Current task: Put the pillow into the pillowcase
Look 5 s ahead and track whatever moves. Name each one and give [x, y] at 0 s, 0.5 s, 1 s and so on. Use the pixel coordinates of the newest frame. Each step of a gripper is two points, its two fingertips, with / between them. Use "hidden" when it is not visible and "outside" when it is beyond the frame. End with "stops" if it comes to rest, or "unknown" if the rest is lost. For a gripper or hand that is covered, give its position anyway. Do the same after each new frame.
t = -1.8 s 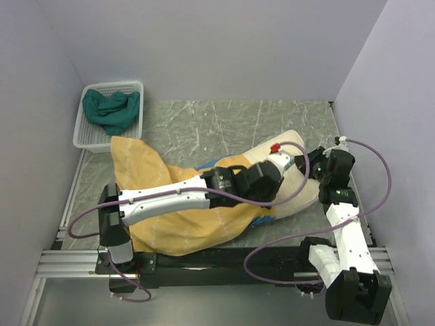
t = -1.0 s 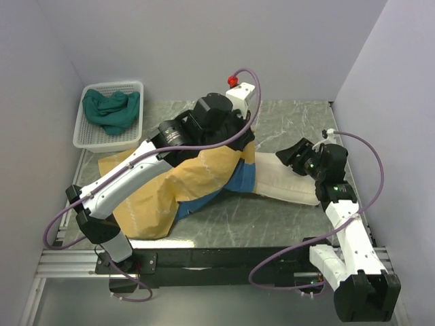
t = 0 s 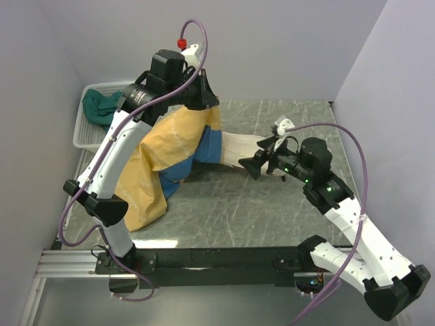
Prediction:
cream pillow: [239, 151] [238, 153] [238, 153] [247, 158] [254, 165] [249, 170] [245, 181] [247, 183] [247, 183] [248, 182] [255, 174]
blue and yellow Pikachu pillowcase: [162, 163] [164, 166] [164, 166] [171, 166] [182, 159] [189, 145] [190, 149] [192, 149] [192, 149] [193, 148] [200, 144]
robot's left gripper: [219, 102]/[219, 102] [218, 104]/[218, 104] [218, 105]/[218, 105] [218, 101]/[222, 102] [226, 127]/[249, 135] [212, 161]/[234, 169] [219, 153]/[219, 153] [229, 151]/[229, 151] [233, 152]/[233, 152] [237, 153]/[237, 153] [259, 147]/[259, 147]
robot's right gripper: [239, 159]/[255, 143] [230, 161]/[248, 143] [231, 162]/[239, 153] [234, 148]/[235, 148] [246, 132]/[246, 132] [247, 134]/[248, 134] [258, 139]/[273, 146] [289, 159]/[303, 174] [279, 190]/[289, 208] [268, 190]/[274, 206] [270, 175]/[270, 175]

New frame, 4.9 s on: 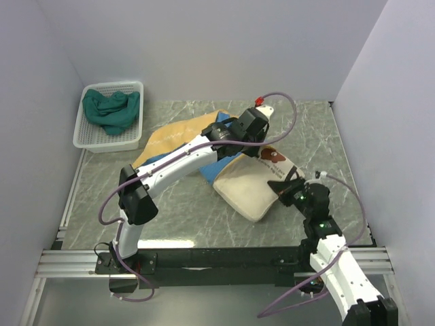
cream pillow: [253, 177] [270, 155] [263, 160] [257, 165] [291, 136] [267, 134] [253, 140] [252, 134] [238, 123] [229, 127] [234, 129]
blue and yellow Pikachu pillowcase: [197, 144] [220, 147] [210, 156] [210, 153] [242, 146] [211, 147] [194, 175] [193, 174] [191, 170] [187, 158] [195, 146]
robot's left gripper: [258, 150]/[258, 150] [271, 142]/[271, 142] [265, 138]/[265, 138] [279, 156]/[279, 156] [289, 143]/[290, 144] [251, 93]/[251, 93] [245, 96]/[245, 96] [244, 97]/[244, 97] [249, 90]/[249, 90] [249, 92]/[249, 92] [247, 93]/[247, 93]
robot's right gripper: [268, 182]/[268, 182] [278, 147]/[278, 147] [277, 156]/[277, 156] [263, 170]/[263, 170] [301, 123]/[302, 123] [284, 126]/[286, 128] [292, 120]/[302, 131] [296, 139]/[300, 150] [252, 122]/[260, 129] [238, 137]/[249, 140] [232, 156]/[247, 160]

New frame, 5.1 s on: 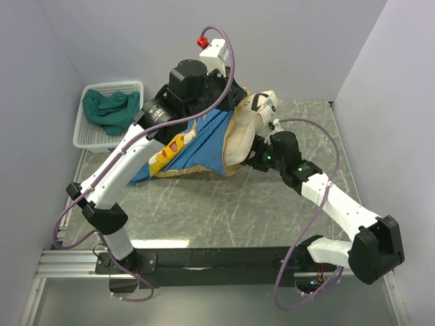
cream pillow: [235, 129] [242, 114] [251, 77] [227, 76] [227, 75] [220, 79] [235, 76] [209, 71] hidden hidden hidden
blue and yellow Pikachu pillowcase: [196, 144] [216, 140] [281, 128] [223, 128] [223, 117] [215, 116] [229, 108] [200, 101] [197, 124] [231, 168] [232, 168]
robot's left gripper: [247, 93]/[247, 93] [243, 91]/[243, 91] [206, 52]/[207, 52] [206, 32]/[207, 32] [198, 27]/[198, 27] [176, 10]/[177, 10] [180, 10]/[181, 10] outside [192, 32]/[193, 32] [290, 129]/[293, 129] [283, 105]/[296, 103]
robot's right gripper: [231, 157]/[246, 161] [246, 141]/[246, 141] [283, 53]/[283, 53] [254, 61]/[254, 61] [260, 48]/[260, 48] [268, 44]/[268, 44] [279, 36]/[279, 36] [243, 39]/[243, 39] [272, 77]/[272, 77] [302, 106]/[313, 114] [303, 116]/[317, 125]

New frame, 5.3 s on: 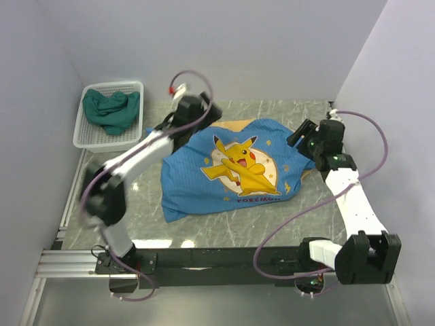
blue and yellow Pikachu pillowcase: [231, 168] [231, 168] [231, 168] [231, 168] [232, 168] [232, 167] [221, 161] [222, 163] [222, 163] [222, 160] [218, 155]
robot's left gripper: [205, 121]/[221, 111] [161, 181]/[178, 168] [163, 181]/[179, 170] [158, 202]/[171, 190] [166, 208]/[175, 201] [175, 207]/[175, 207] [132, 175]/[132, 175] [131, 188]/[143, 175] [181, 167]/[199, 163] [234, 173]/[245, 176] [234, 160]/[235, 161]
robot's right gripper: [288, 138]/[301, 147] [270, 136]/[285, 143] [265, 114]/[281, 120] [267, 125]/[268, 125] [271, 127]/[271, 127] [271, 124]/[271, 124] [289, 124]/[289, 124] [281, 116]/[290, 121] [286, 139]/[299, 146] [281, 189]/[288, 196] [274, 179]/[280, 189]

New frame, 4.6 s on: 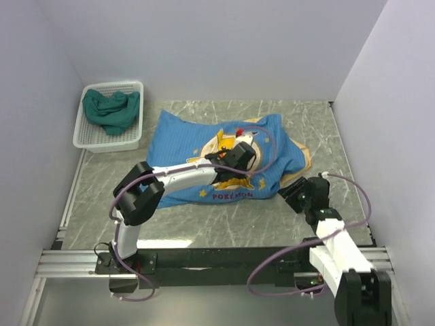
blue and yellow Pikachu pillowcase: [222, 159] [218, 154] [217, 150] [225, 144] [226, 144] [224, 143] [224, 143] [225, 143] [227, 146] [232, 163] [234, 161]
robot's left gripper: [238, 170]/[241, 170] [234, 160]/[235, 161] [230, 146]/[230, 146] [229, 147]/[231, 147] [226, 153]/[239, 154] [237, 174]/[254, 179] [257, 191]/[274, 200] [271, 183]/[280, 186] [257, 187]/[257, 187] [251, 211]/[261, 218] [259, 217]/[273, 228]
robot's right gripper: [279, 191]/[286, 199] [273, 176]/[278, 185] [279, 161]/[279, 161] [277, 181]/[287, 189] [276, 146]/[287, 154] [294, 156]/[306, 169] [298, 162]/[307, 175] [301, 159]/[304, 164] [317, 135]/[317, 135] [319, 137]/[326, 145] [329, 133]/[339, 146]

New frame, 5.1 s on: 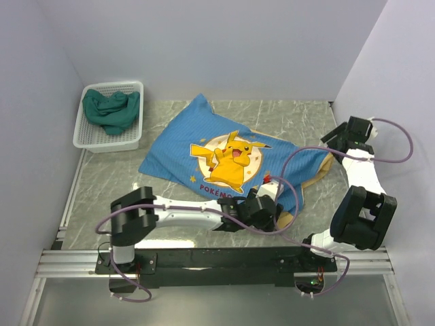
blue and yellow Pikachu pillowcase: [234, 160] [231, 160] [220, 156] [215, 153] [216, 155] [217, 157] [219, 162] [219, 163] [223, 167] [227, 171] [230, 174]
robot's left gripper: [258, 212]/[275, 223] [253, 209]/[254, 209] [205, 185]/[208, 185] [219, 214]/[230, 218] [234, 208]/[237, 209] [208, 209]/[208, 209] [197, 235]/[197, 235] [204, 239]/[204, 239] [224, 250]/[224, 250] [244, 262]/[246, 264] [223, 216]/[244, 225]
robot's right gripper: [324, 141]/[335, 154] [320, 140]/[334, 157] [300, 144]/[315, 158] [278, 169]/[290, 176] [278, 167]/[288, 173] [283, 168]/[283, 168] [293, 153]/[298, 158] [289, 177]/[303, 189] [311, 174]/[311, 174] [312, 173]/[318, 183] [282, 147]/[298, 160]

